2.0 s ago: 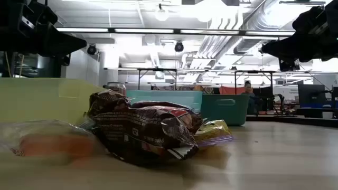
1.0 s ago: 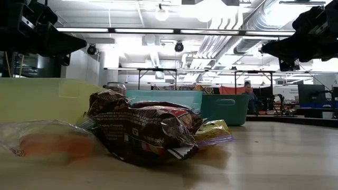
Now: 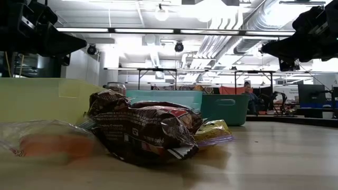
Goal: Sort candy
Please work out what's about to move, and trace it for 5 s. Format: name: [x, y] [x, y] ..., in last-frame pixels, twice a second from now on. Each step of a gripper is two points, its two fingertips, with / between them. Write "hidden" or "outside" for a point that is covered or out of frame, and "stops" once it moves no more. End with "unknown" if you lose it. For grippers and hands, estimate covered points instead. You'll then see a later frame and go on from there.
robot's left gripper: [86, 44]/[86, 44] [86, 44]/[86, 44] [86, 44]/[86, 44] [86, 44]/[86, 44] [86, 44]/[86, 44] [86, 44]/[86, 44] [86, 44]/[86, 44] [87, 29]/[87, 29] [120, 26]/[121, 22] [140, 74]/[149, 67] [135, 106]/[145, 105]

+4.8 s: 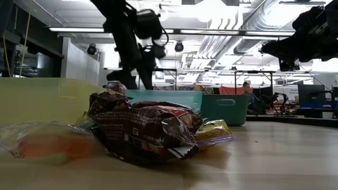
robot's left gripper: [138, 99]/[148, 95] [134, 113]/[144, 113] [136, 114]/[145, 114] [147, 112]/[154, 111] [138, 114]/[145, 113] [143, 114]/[152, 111] [146, 112]/[155, 110] [143, 117]/[153, 115] [150, 115]/[153, 114] [153, 56]/[153, 56] [94, 34]/[94, 34]

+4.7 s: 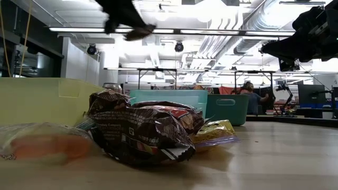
brown and orange candy packet: hidden hidden hidden hidden hidden hidden hidden [90, 45] [78, 73] hidden hidden
robot's left gripper: [142, 27]/[142, 27] [81, 59]/[81, 59] [103, 56]/[107, 43] [152, 63]/[159, 59] [151, 101]/[157, 102] [146, 116]/[152, 119] [156, 72]/[156, 72] [91, 49]/[91, 48] [77, 74]/[78, 69] [146, 52]/[152, 41] [163, 97]/[169, 95]

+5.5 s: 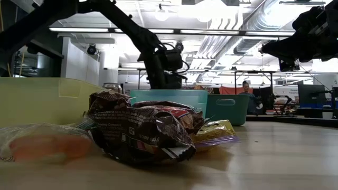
maroon candy packet: [161, 110] [161, 110] [161, 110] [161, 110] [161, 110] [161, 110] [161, 110] [161, 110] [163, 110] [173, 113] [182, 116]
brown candy bag with red logo: [173, 125] [173, 125] [173, 125] [173, 125] [173, 125] [173, 125] [173, 125] [173, 125] [174, 125] [177, 127] [181, 129]
clear bag of orange candy: [45, 145] [45, 145] [45, 145] [45, 145] [45, 145] [45, 145] [45, 145] [45, 145] [45, 145] [43, 148] [41, 150]
robot's left gripper: [164, 115]/[171, 115] [162, 105]/[163, 105] [122, 42]/[122, 42] [52, 65]/[51, 62] [98, 32]/[92, 9] outside outside outside [94, 0]/outside [95, 11]/outside [97, 14]/outside
robot's right gripper: [263, 50]/[263, 50] [263, 50]/[263, 50] [263, 50]/[263, 50] [263, 50]/[263, 50] [263, 50]/[263, 50] [263, 50]/[263, 50] outside outside outside [171, 97]/[175, 99] [189, 102]/[189, 102]

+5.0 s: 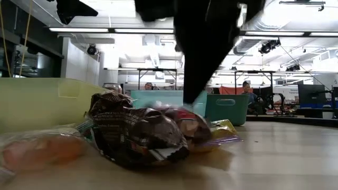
maroon candy packet: [182, 116] [191, 123] [192, 126] [142, 92] [91, 59] [64, 44] hidden hidden hidden hidden hidden
long dark brown candy bag: [111, 109] [111, 109] [111, 109] [111, 109] [111, 109] [111, 109] [111, 109] [111, 109] [111, 109] [112, 68] [64, 0]
brown candy bag with red logo: [181, 129] [176, 131] [176, 131] [178, 133] [180, 134] [182, 135] [182, 135] [182, 135] [182, 135] [185, 137] [184, 137]
teal candy in clear wrapper: [91, 130] [91, 130] [91, 130] [91, 130] [91, 130] [91, 130] [91, 130] [91, 130] [91, 130] [111, 100] [67, 23]
robot's left gripper: [97, 14]/outside [97, 14]/outside [98, 15]/outside [98, 15]/[97, 1] [99, 16]/[98, 3] [99, 17]/[98, 3] [99, 17]/[98, 3] [99, 16]/[98, 3] [99, 16]/[98, 2] [99, 7]/outside outside
robot's right gripper: [189, 102]/[189, 102] [172, 48]/[172, 49] [195, 122]/[194, 117] [198, 109]/[198, 109] [92, 36]/[94, 38] [66, 55]/[76, 62] [101, 14]/[115, 36] [96, 62]/[128, 87] [93, 105]/[131, 115] [122, 62]/[124, 64] [63, 2]/[63, 3]

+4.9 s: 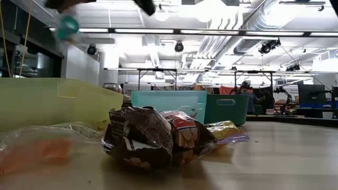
long dark brown candy bag: [64, 0] hidden [120, 36] [112, 65] [104, 95] [99, 108] [97, 111] [96, 35] [61, 46] [71, 82] [71, 82]
crumpled brown Hershey bag: [137, 138] [137, 138] [137, 138] [140, 139] [142, 140] [145, 140] [148, 141] [156, 142] stops
brown candy bag with red logo: [184, 137] [184, 137] [184, 137] [184, 137] [185, 137] [186, 137] [189, 137] [192, 138] stops
teal candy in clear wrapper: [68, 27] [62, 4] [144, 75] [140, 93] [136, 111] hidden hidden hidden hidden hidden hidden
clear bag of orange candy: [35, 151] [35, 151] [35, 151] [34, 151] [33, 151] [33, 151] [33, 151] [25, 154] stops
robot's right gripper: outside outside [139, 32]/[140, 33] [129, 49]/[135, 59] [123, 60]/[127, 73] [121, 73]/[127, 86] [109, 93]/[116, 98] [129, 5]/[129, 5] [77, 47]/[78, 48] [80, 30]/[95, 47] outside/[188, 1]

